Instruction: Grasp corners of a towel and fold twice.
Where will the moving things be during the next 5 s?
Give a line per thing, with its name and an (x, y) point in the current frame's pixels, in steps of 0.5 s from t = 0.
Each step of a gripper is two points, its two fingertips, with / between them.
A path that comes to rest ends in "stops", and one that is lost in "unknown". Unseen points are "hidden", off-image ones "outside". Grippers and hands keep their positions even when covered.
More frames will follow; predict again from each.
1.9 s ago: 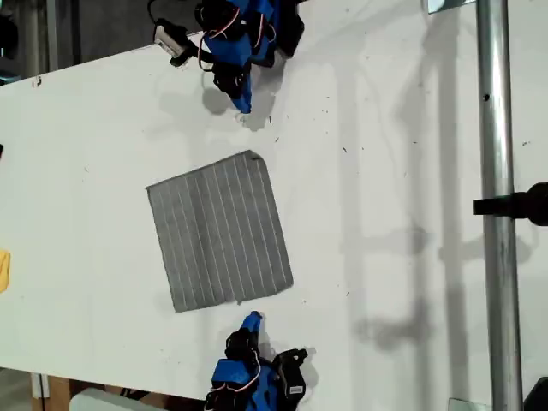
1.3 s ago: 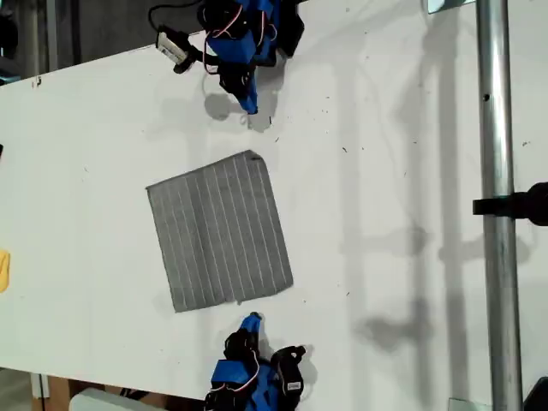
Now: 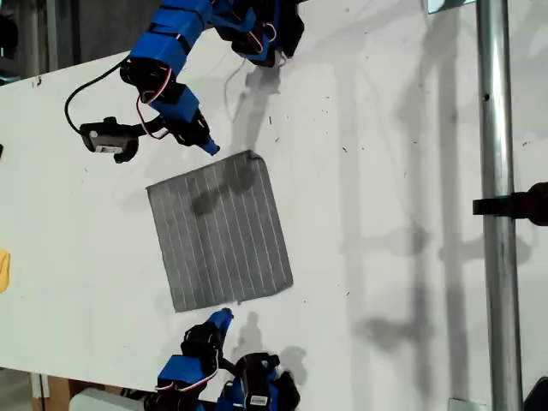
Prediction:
robot's left gripper: (227, 306)/(227, 307) (228, 306)/(228, 307) (230, 307)/(231, 308) (230, 307)/(230, 308) (232, 311)/(232, 312) (235, 309)/(235, 310) (238, 290)/(234, 311) (262, 276)/(253, 298) (273, 275)/(265, 298) (278, 270)/(275, 281) (283, 268)/(283, 269)
robot's right gripper: (207, 142)/(209, 147) (234, 145)/(256, 165) (243, 151)/(264, 168) (232, 152)/(253, 168) (233, 153)/(252, 168) (234, 156)/(234, 157) (235, 157)/(235, 157) (235, 157)/(235, 157) (237, 158)/(237, 158) (238, 159)/(238, 159) (244, 153)/(245, 153)

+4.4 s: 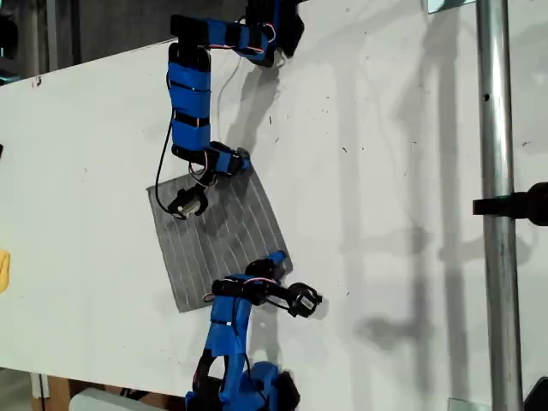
gray striped towel: (218, 232) (219, 231) (250, 227) (234, 228) (221, 231) (227, 231) (229, 230) (238, 229) (246, 226) stops
robot's left gripper: (277, 271)/(272, 289) (280, 269)/(280, 269) (294, 288)/(294, 288) (240, 288)/(240, 289) (218, 293)/(217, 294) (240, 286)/(240, 287) (250, 293)/(249, 304) (245, 324)/(248, 335) (247, 319)/(250, 326) (257, 309)/(258, 316) (279, 289)/(280, 307)
robot's right gripper: (237, 159)/(238, 159) (240, 156)/(240, 156) (272, 143)/(272, 143) (208, 159)/(208, 159) (190, 157)/(190, 157) (217, 152)/(217, 152) (222, 154)/(224, 156) (220, 108)/(229, 136) (223, 91)/(219, 120) (230, 112)/(233, 141) (231, 127)/(237, 154)

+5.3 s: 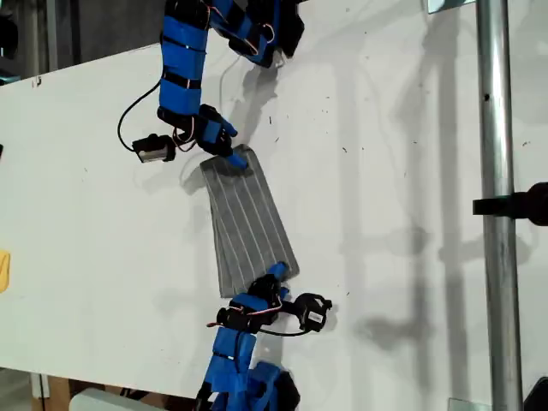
gray striped towel: (246, 223) (247, 226) (249, 231) (249, 233) (249, 233) (249, 234) (248, 234) (239, 234) stops
robot's left gripper: (284, 279)/(284, 298) (281, 266)/(281, 268) (273, 281)/(273, 282) (273, 282)/(273, 283) (273, 281)/(273, 282) (275, 280)/(275, 280) (274, 282)/(274, 283) (248, 289)/(248, 289) (232, 289)/(232, 290) (250, 286)/(250, 287) (252, 290)/(252, 290)
robot's right gripper: (231, 132)/(238, 157) (234, 137)/(236, 141) (230, 138)/(230, 138) (240, 140)/(247, 160) (250, 153)/(257, 173) (252, 153)/(252, 155) (247, 155)/(247, 155) (219, 155)/(219, 156) (207, 165)/(207, 166) (235, 163)/(239, 178) (252, 167)/(255, 182)

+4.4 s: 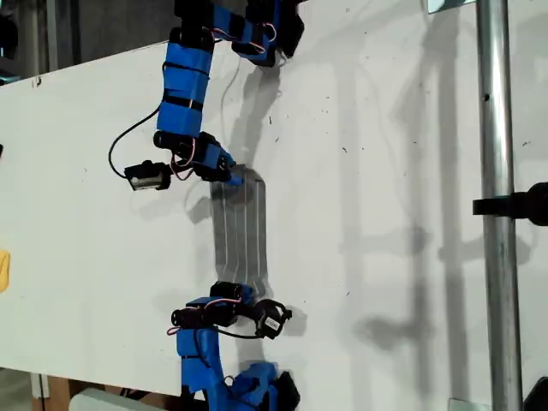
gray striped towel: (241, 234) (238, 234) (236, 235) (229, 235) stops
robot's left gripper: (248, 285)/(248, 286) (252, 289)/(251, 289) (252, 291)/(252, 291) (241, 291)/(241, 292) (228, 293)/(228, 293) (243, 293)/(243, 293) (241, 309)/(237, 342) (234, 329)/(238, 362) (254, 317)/(256, 320) (258, 312)/(258, 312) (258, 312)/(258, 312)
robot's right gripper: (228, 163)/(231, 175) (252, 165)/(256, 182) (248, 167)/(248, 168) (218, 162)/(218, 163) (207, 167)/(207, 168) (227, 170)/(227, 170) (228, 151)/(238, 180) (208, 108)/(209, 143) (245, 90)/(238, 120) (254, 94)/(247, 120) (253, 95)/(247, 122)

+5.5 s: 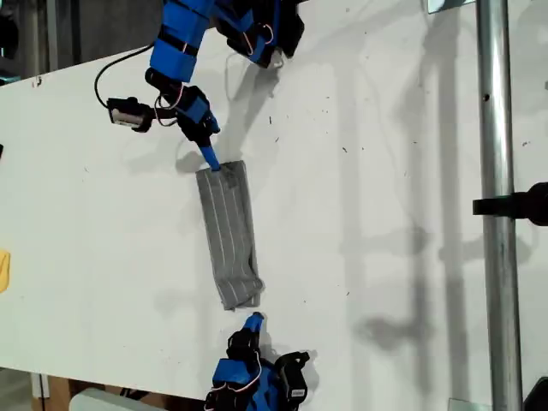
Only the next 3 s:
gray striped towel: (229, 235) (229, 234) (232, 219) (251, 166) (261, 170) (262, 187) (262, 187)
robot's right gripper: (213, 128)/(213, 160) (226, 160)/(224, 190) (223, 162)/(223, 163) (220, 101)/(220, 102) (247, 168)/(247, 168) (203, 199)/(211, 228) (181, 109)/(181, 109)

